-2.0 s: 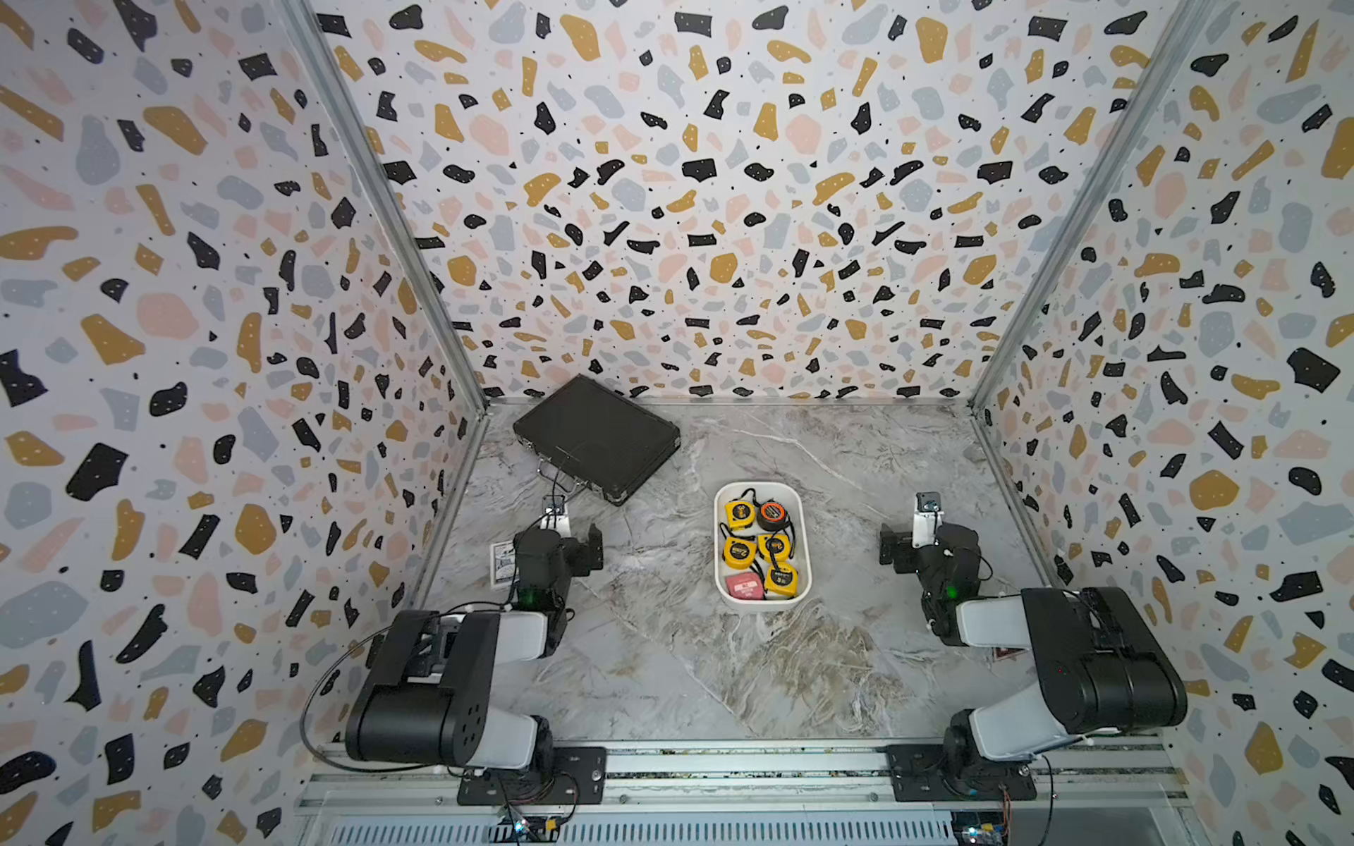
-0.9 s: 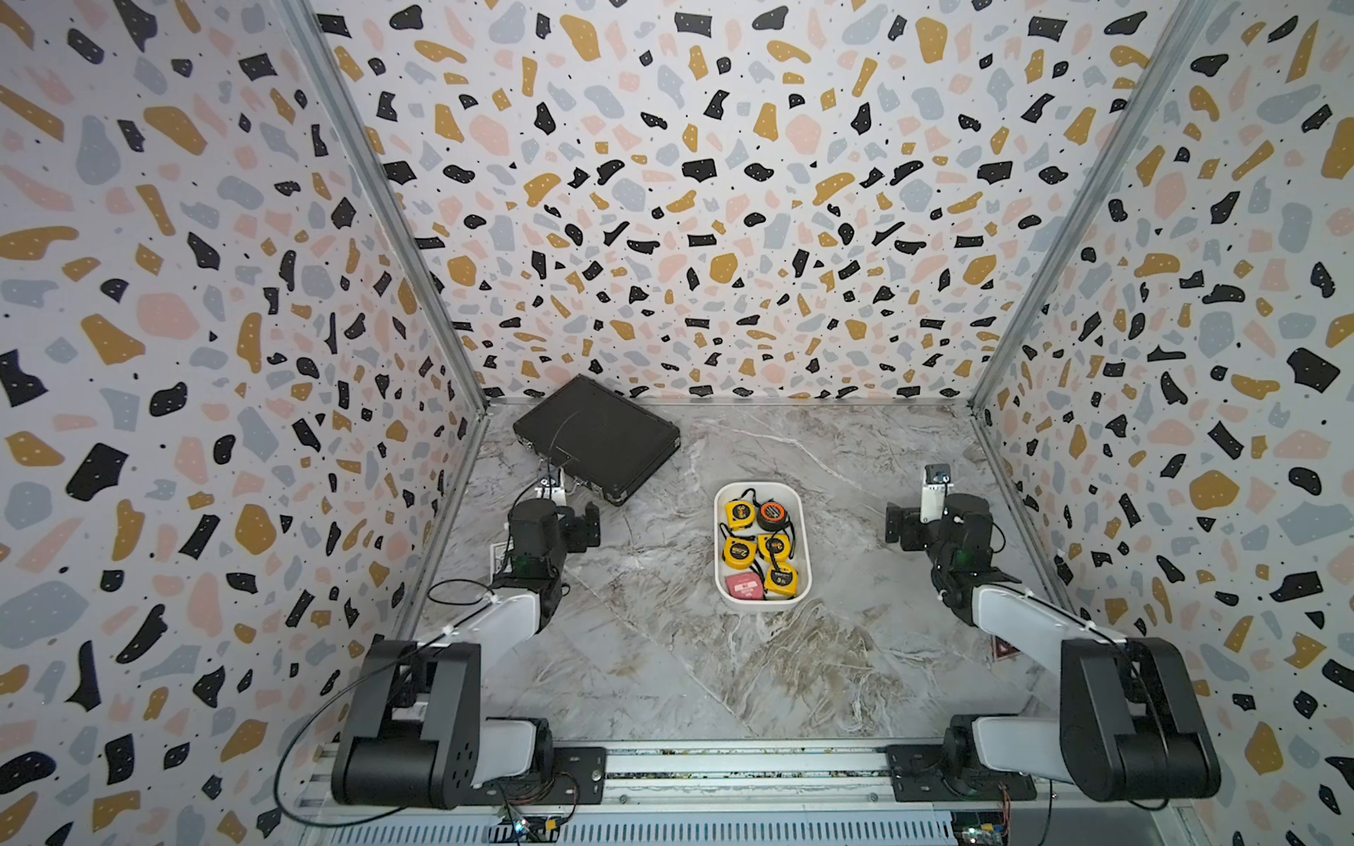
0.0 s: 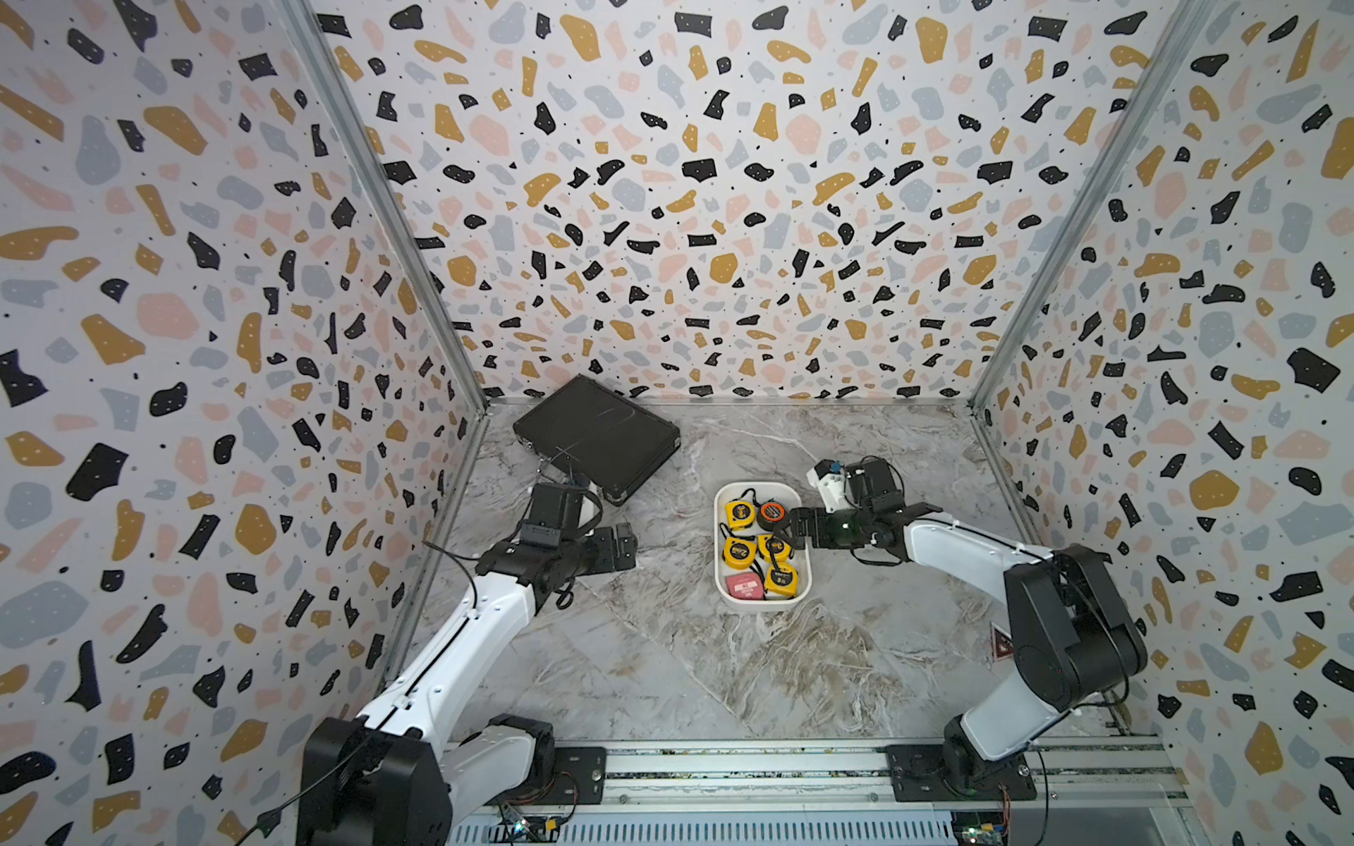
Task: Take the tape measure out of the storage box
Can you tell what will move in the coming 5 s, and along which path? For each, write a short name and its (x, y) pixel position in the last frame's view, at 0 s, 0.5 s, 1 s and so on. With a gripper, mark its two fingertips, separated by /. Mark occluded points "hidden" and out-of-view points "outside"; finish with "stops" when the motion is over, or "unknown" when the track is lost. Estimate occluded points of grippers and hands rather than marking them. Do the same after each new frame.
white storage box: (762, 544) (736, 546) (726, 549) (706, 558) stops
yellow tape measure: (738, 552) (717, 552) (709, 556) (687, 566) (683, 569) (683, 569) (683, 569) (681, 569) (681, 567) (688, 552) (735, 540)
orange and black tape measure: (772, 514) (753, 516) (744, 518) (715, 524) (711, 525) (711, 525) hidden hidden hidden hidden hidden
yellow tape measure: (774, 546) (753, 548) (745, 550) (721, 554) stops
yellow tape measure: (741, 512) (724, 512) (712, 516) (683, 526) hidden hidden hidden hidden hidden hidden hidden
yellow tape measure: (781, 580) (755, 584) (748, 585) (729, 588) stops
pink tape measure: (743, 586) (717, 586) (710, 590) (693, 602) stops
left gripper: (635, 565)/(630, 531) (698, 571)/(698, 539) (699, 548)/(704, 525) (665, 574)/(677, 552) (675, 565)/(693, 551) (681, 577)/(704, 566) (679, 577)/(704, 567) (675, 575)/(701, 569) (673, 571)/(696, 567) (676, 560)/(704, 550) (728, 552)/(750, 530)
right gripper: (791, 541)/(791, 514) (766, 552)/(766, 522) (764, 555)/(764, 525) (760, 558)/(760, 533) (761, 560)/(762, 535) (768, 566)/(770, 541) (770, 567)/(772, 539) (770, 567)/(772, 541) (770, 567)/(772, 541) (772, 577)/(767, 551) (777, 581)/(764, 549)

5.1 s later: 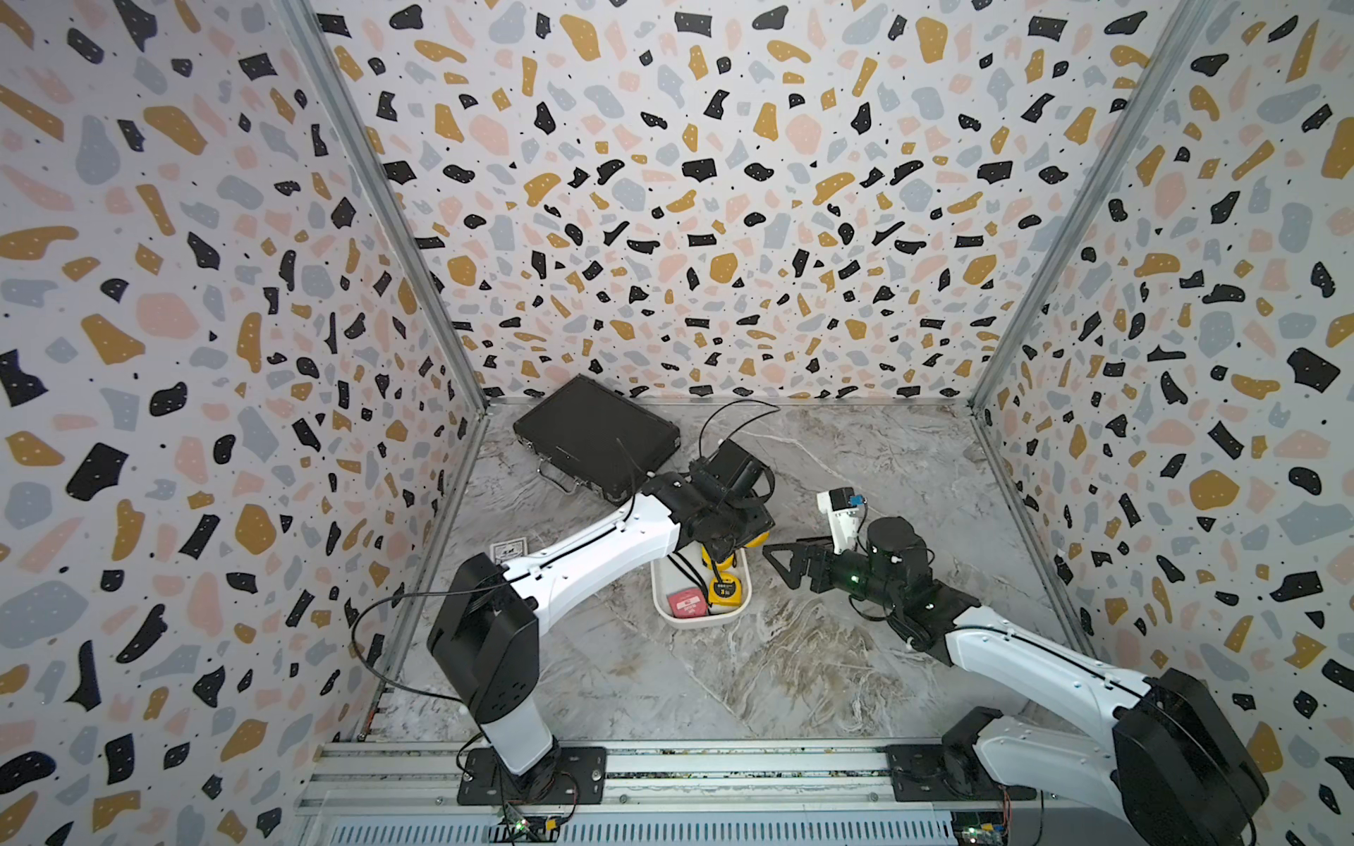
yellow tape measure: (751, 537) (770, 534) (783, 533) (791, 531) (817, 522) (828, 529) stops
left gripper: (747, 550)/(766, 525) (763, 547)/(780, 521) (774, 546)/(789, 520) (780, 544)/(797, 516) (737, 547)/(762, 519) (705, 556)/(733, 535) (701, 562)/(730, 546) (693, 537)/(729, 531) stops
right gripper: (779, 582)/(764, 548) (780, 569)/(772, 539) (781, 558)/(781, 533) (787, 552)/(791, 529) (814, 541)/(826, 520) (830, 547)/(837, 523) (838, 562)/(831, 531) (850, 575)/(833, 538) (855, 584)/(831, 549) stops

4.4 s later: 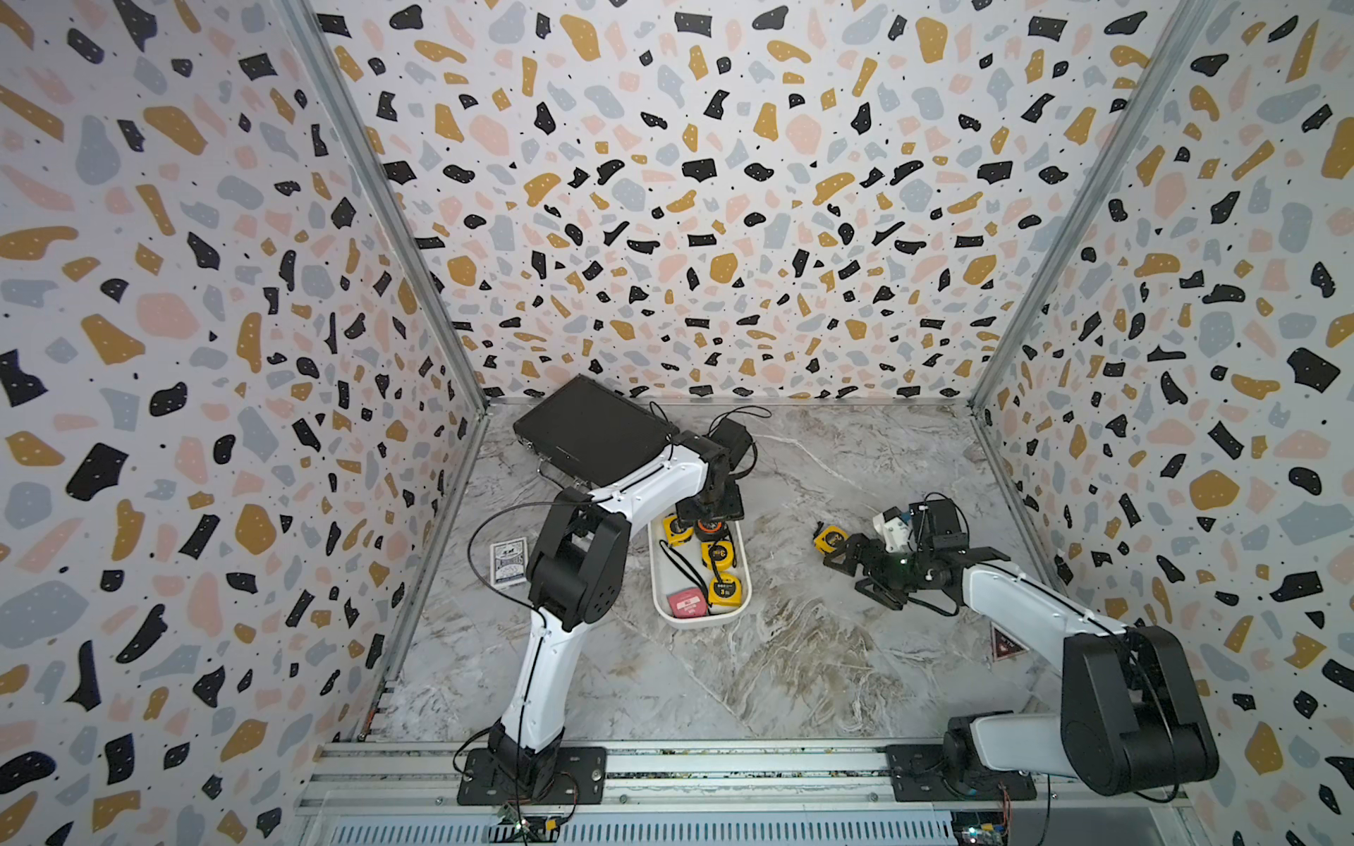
orange and black tape measure: (711, 527) (711, 527) (711, 527) (711, 525) (712, 517) (734, 518) (768, 524) (798, 531) (805, 542) (800, 572) (803, 617)
left gripper: (700, 529)/(730, 522) (700, 531)/(728, 525) (700, 532)/(726, 528) (700, 531)/(726, 527) (700, 523)/(727, 516) (722, 526)/(748, 513) (758, 536)/(783, 516) (791, 544)/(815, 520) (795, 547)/(817, 524) (774, 548)/(802, 527) (730, 572)/(761, 558)
right gripper: (855, 586)/(829, 552) (855, 586)/(829, 552) (855, 586)/(829, 552) (853, 585)/(828, 551) (847, 578)/(823, 544) (839, 574)/(821, 540) (831, 572)/(821, 537) (825, 571)/(819, 533) (816, 564)/(814, 536) (807, 586)/(813, 562) (811, 628)/(816, 603)

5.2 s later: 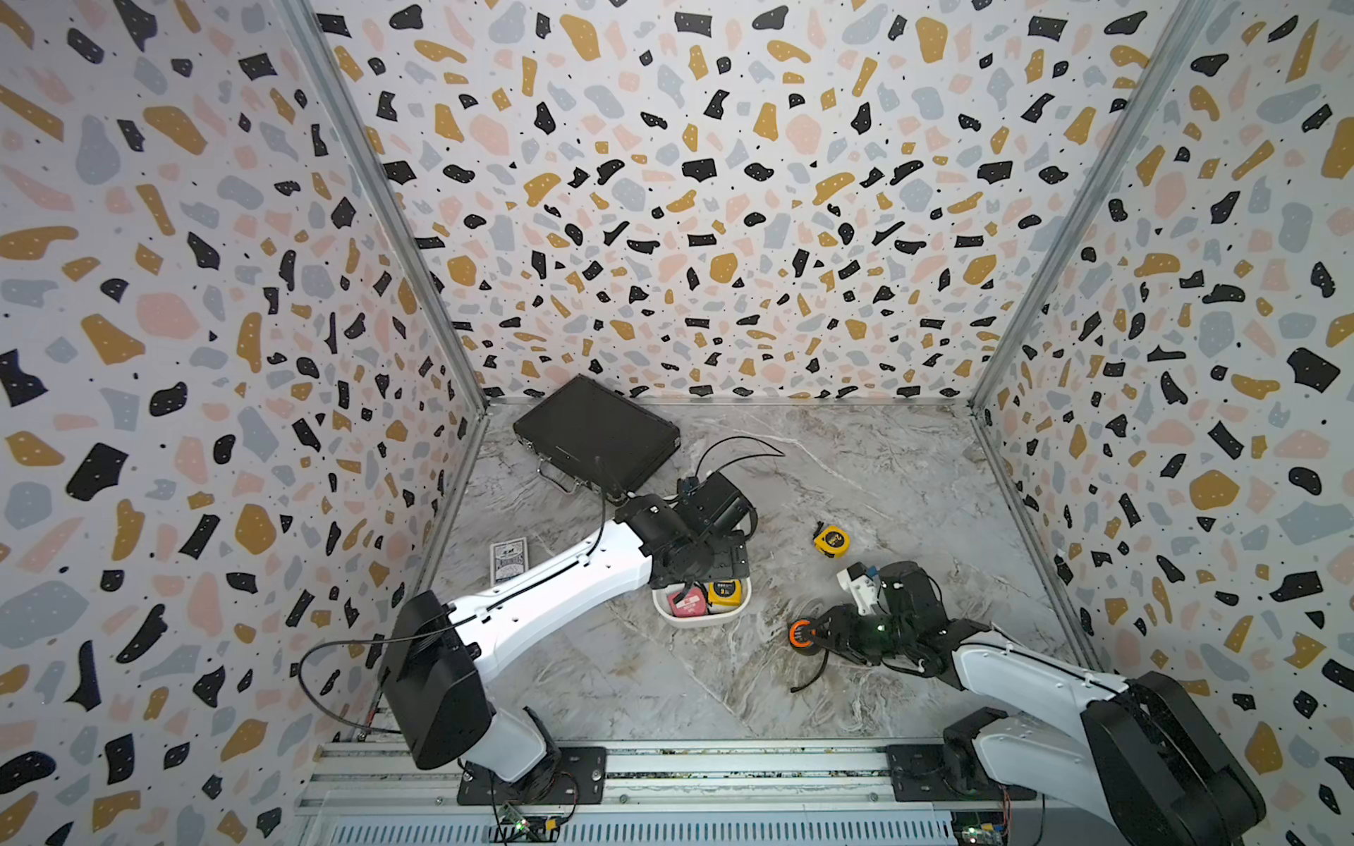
yellow tape measure: hidden hidden (717, 554) (718, 554) (721, 554) (721, 554) (719, 554) (717, 553) (726, 548) (761, 547) (787, 554)
left gripper: (713, 582)/(745, 571) (710, 572)/(743, 564) (708, 563)/(741, 557) (708, 558)/(744, 554) (711, 556)/(747, 552) (713, 550)/(747, 546) (710, 554)/(740, 548) (708, 556)/(735, 549) (716, 553)/(744, 542) (750, 559)/(778, 535) (775, 567)/(800, 540)
right gripper: (812, 645)/(817, 620) (820, 643)/(817, 616) (828, 640)/(818, 613) (831, 639)/(819, 611) (831, 639)/(819, 611) (829, 637)/(817, 611) (828, 635)/(815, 609) (826, 634)/(814, 606) (822, 625)/(808, 596) (815, 604)/(798, 569) (817, 594)/(803, 561)

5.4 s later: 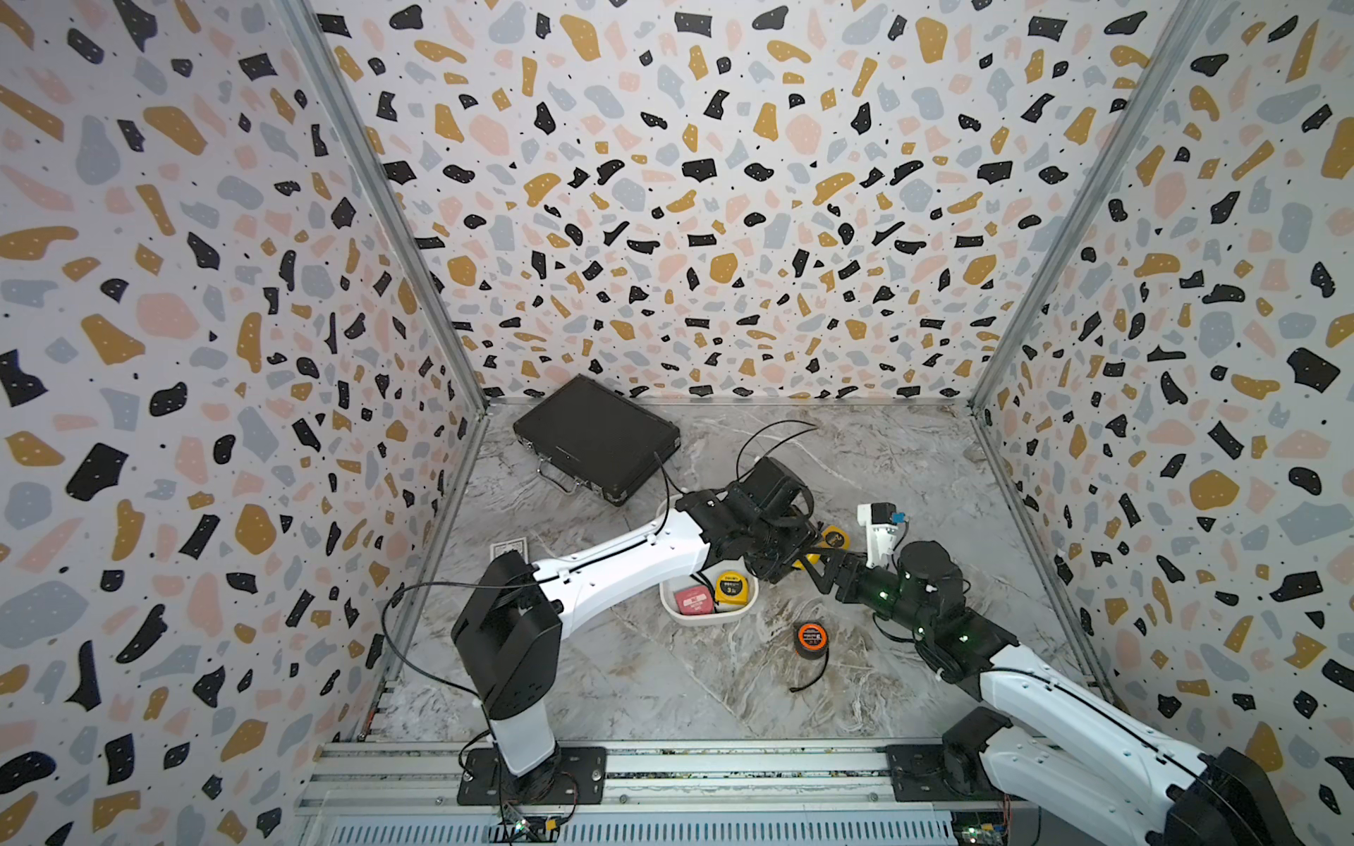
yellow tape measure: (806, 558) (813, 559) (828, 573) (846, 604) (842, 615) stops
left gripper: (791, 571)/(815, 544) (787, 574)/(817, 540) (784, 557)/(814, 528) (744, 563)/(771, 542) (730, 569)/(759, 554) (717, 560)/(751, 548) (707, 542)/(742, 538) (696, 544)/(731, 538) (687, 545)/(722, 537) (679, 547)/(715, 541) (675, 548)/(708, 541)
right gripper: (819, 586)/(808, 556) (821, 580)/(816, 555) (831, 590)/(835, 567) (848, 616)/(855, 593) (846, 628)/(853, 605) (863, 634)/(846, 603) (870, 627)/(843, 595) (869, 623)/(841, 591) stops

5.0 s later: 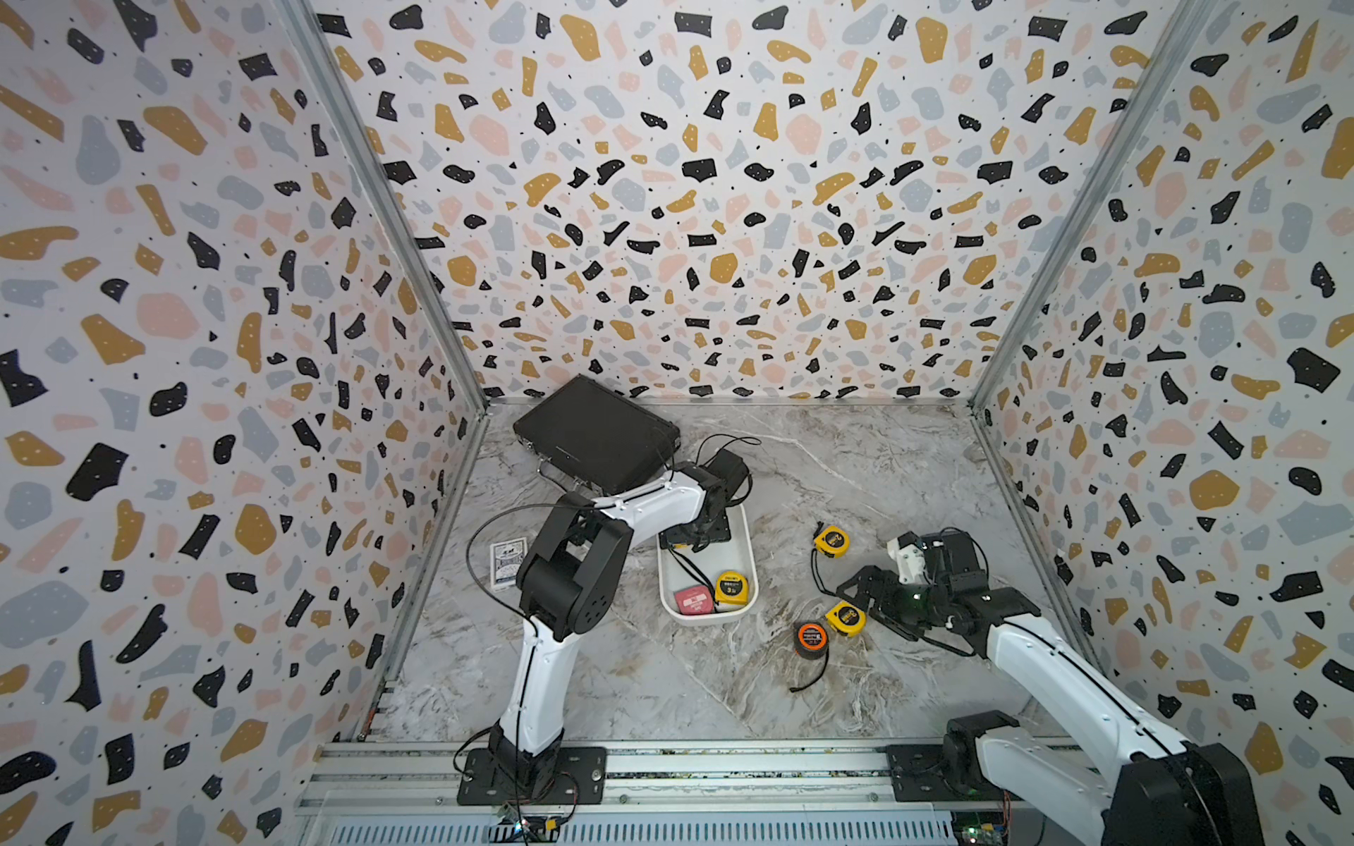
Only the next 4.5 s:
yellow tape measure: (679, 537) (679, 535) (679, 533) (685, 525) (743, 527) (795, 539) (821, 539) (827, 539) (831, 541) (798, 552)
left gripper: (675, 548)/(709, 541) (671, 544)/(698, 539) (669, 539)/(696, 535) (673, 533)/(700, 525) (732, 539)/(762, 518) (787, 552)/(812, 527) (806, 550)/(829, 522) (812, 550)/(836, 522) (810, 552)/(838, 522) (787, 541)/(817, 516)
right gripper: (865, 615)/(838, 586) (863, 611)/(836, 582) (861, 605)/(834, 577) (855, 596)/(829, 567) (840, 590)/(817, 556) (836, 586)/(815, 548) (834, 577)/(825, 544) (834, 571)/(829, 539) (834, 567)/(834, 539) (804, 571)/(810, 548)

